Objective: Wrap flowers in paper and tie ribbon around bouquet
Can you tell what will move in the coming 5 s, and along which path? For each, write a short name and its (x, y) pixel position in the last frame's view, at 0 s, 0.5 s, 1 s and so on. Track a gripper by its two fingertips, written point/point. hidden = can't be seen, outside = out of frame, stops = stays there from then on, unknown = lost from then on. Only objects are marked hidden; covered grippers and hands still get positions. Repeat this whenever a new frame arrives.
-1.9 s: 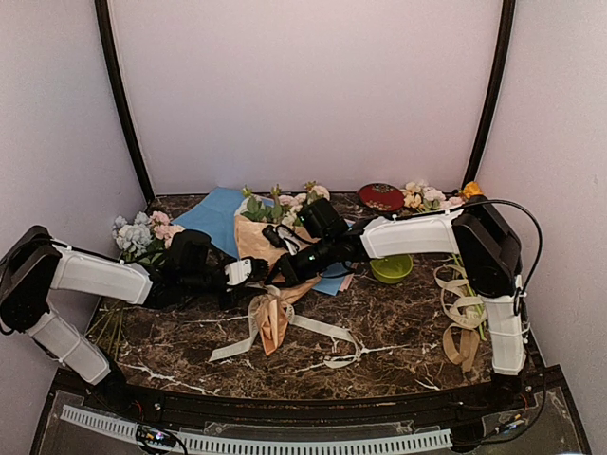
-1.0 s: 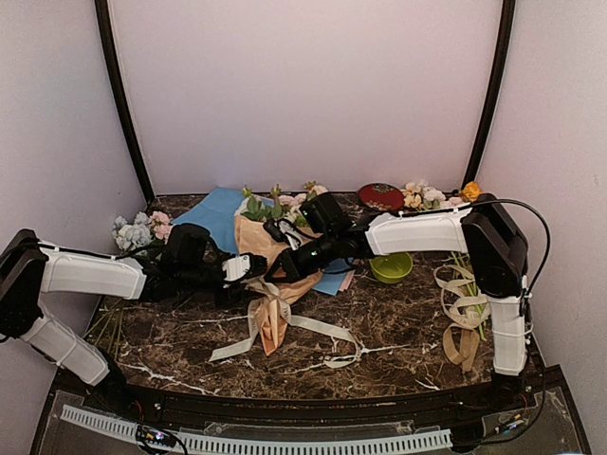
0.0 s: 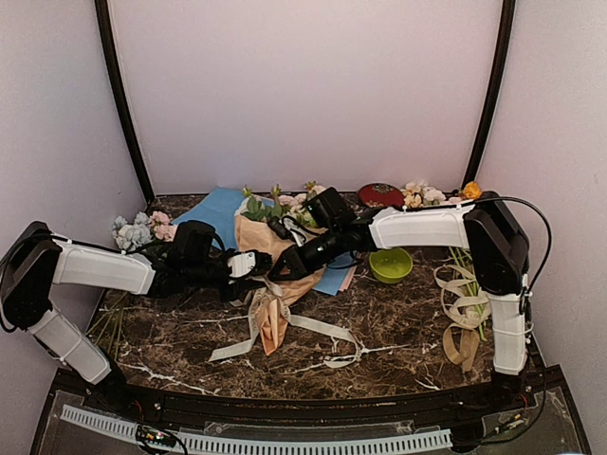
robot's left gripper: (265, 274)/(266, 285) (265, 278)/(267, 295) (262, 276)/(264, 299) (258, 272)/(260, 292) (259, 273)/(261, 293) (265, 275)/(267, 295) (267, 280)/(268, 300) (265, 279)/(265, 299) (266, 282)/(266, 292) (267, 279)/(267, 279) (266, 284)/(266, 285)
robot's right gripper: (271, 278)/(275, 277) (275, 275)/(281, 274) (276, 285)/(280, 283) (272, 290)/(275, 289) (262, 285)/(266, 284) (260, 288)/(262, 288) (262, 285)/(264, 285) (273, 283)/(275, 283) (273, 283)/(276, 283) (268, 283)/(271, 282) (268, 289)/(271, 288)

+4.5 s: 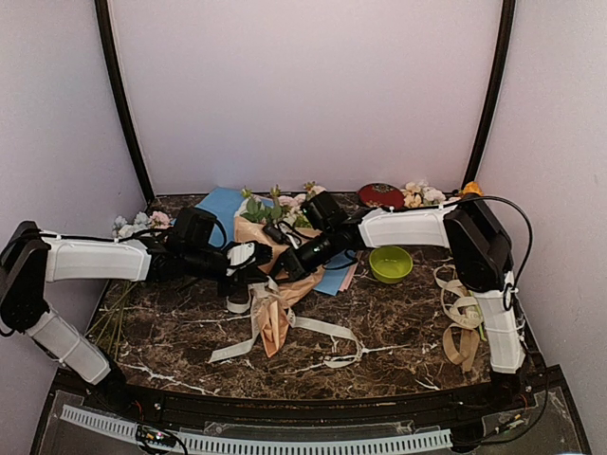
robot's left gripper: (267, 279)/(267, 279) (266, 284)/(266, 285) (263, 280)/(262, 297) (263, 285)/(263, 293) (265, 286)/(265, 286) (265, 286)/(265, 286) (265, 286)/(265, 286) (265, 286)/(265, 287) (264, 281)/(264, 295) (265, 278)/(265, 288) (266, 281)/(265, 290)

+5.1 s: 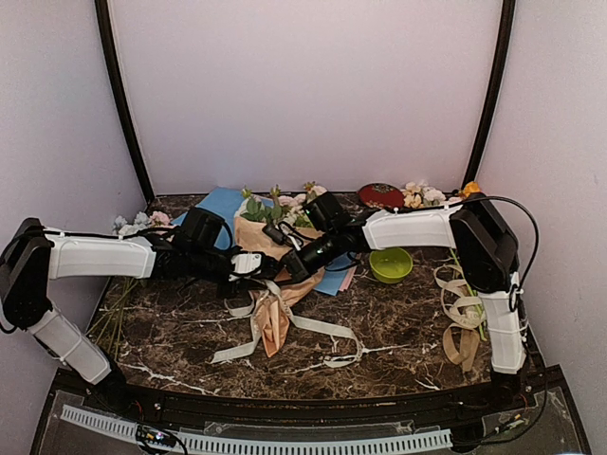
robot's left gripper: (266, 279)/(265, 287) (265, 282)/(265, 283) (264, 281)/(264, 282) (265, 281)/(265, 281) (264, 277)/(264, 286) (249, 246)/(257, 269) (243, 289)/(248, 294) (254, 293)/(259, 298) stops
robot's right gripper: (269, 285)/(269, 285) (269, 284)/(269, 284) (272, 282)/(273, 282) (270, 283)/(272, 283) (271, 291)/(271, 291) (269, 289)/(269, 289) (266, 285)/(267, 285) (269, 296)/(270, 296) (262, 292)/(264, 292) (261, 295)/(263, 295) (263, 297)/(265, 296)

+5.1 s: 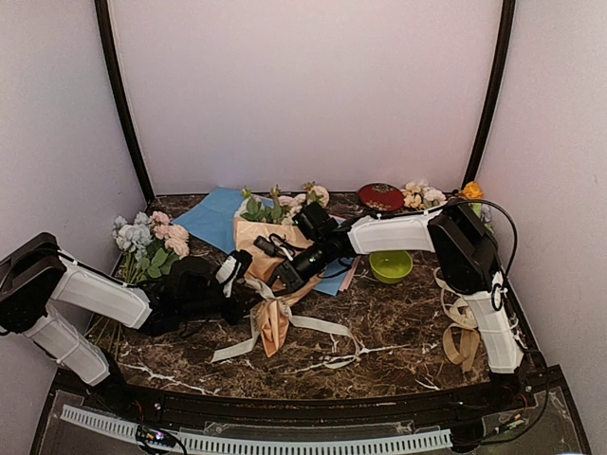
robot's left gripper: (256, 292)/(261, 297) (256, 291)/(262, 297) (256, 289)/(262, 294) (255, 286)/(261, 291) (252, 287)/(261, 298) (233, 250)/(245, 269) (226, 279)/(239, 298) (231, 294)/(242, 310) (238, 297)/(239, 298) (227, 291)/(228, 292) (224, 271)/(233, 284)
robot's right gripper: (263, 297)/(265, 297) (262, 296)/(265, 294) (263, 297)/(265, 296) (266, 294)/(266, 294) (265, 291)/(265, 291) (267, 287)/(267, 287) (272, 285)/(272, 285) (272, 287)/(273, 287) (275, 287)/(275, 287) (284, 274)/(284, 274) (281, 270)/(281, 270)

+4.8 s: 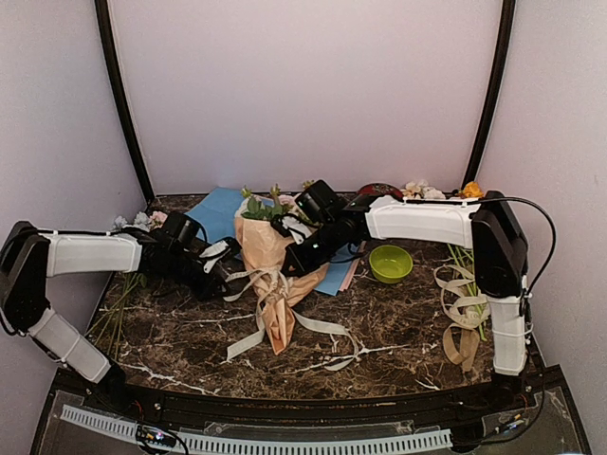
robot's left gripper: (226, 287)/(230, 293) (248, 262)/(255, 288) (272, 259)/(277, 278) (276, 272)/(276, 272) (275, 274)/(275, 275) (275, 274)/(275, 275) (275, 275)/(275, 275) (274, 275)/(274, 275) (267, 267)/(271, 289) (238, 285)/(245, 311) (238, 299)/(244, 315)

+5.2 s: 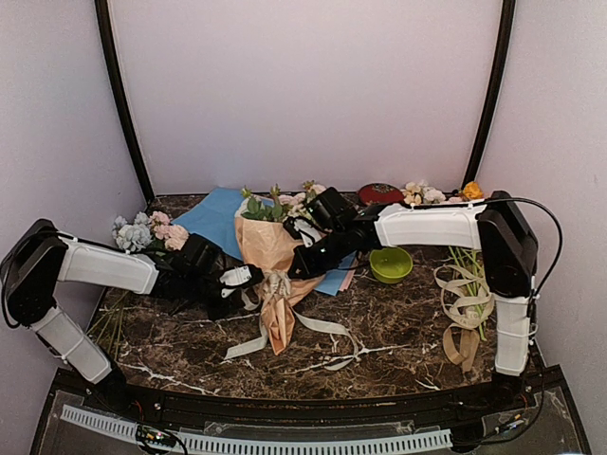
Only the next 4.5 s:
cream printed ribbon: (286, 316) (283, 308) (283, 301) (288, 301) stops
robot's left gripper: (242, 302)/(243, 305) (233, 299)/(233, 300) (216, 298)/(216, 298) (213, 296)/(214, 297) (212, 297)/(212, 297) (212, 297)/(213, 297) (195, 254)/(220, 278) (172, 193)/(206, 208) (137, 237)/(171, 236) (132, 241)/(165, 237)
robot's right gripper: (290, 276)/(290, 276) (313, 272)/(313, 272) (352, 286)/(353, 286) (365, 303)/(366, 303) (367, 307)/(367, 307) (369, 306)/(369, 306) (357, 286)/(389, 284) (420, 188)/(453, 196) (471, 231)/(499, 247) (471, 245)/(497, 263)

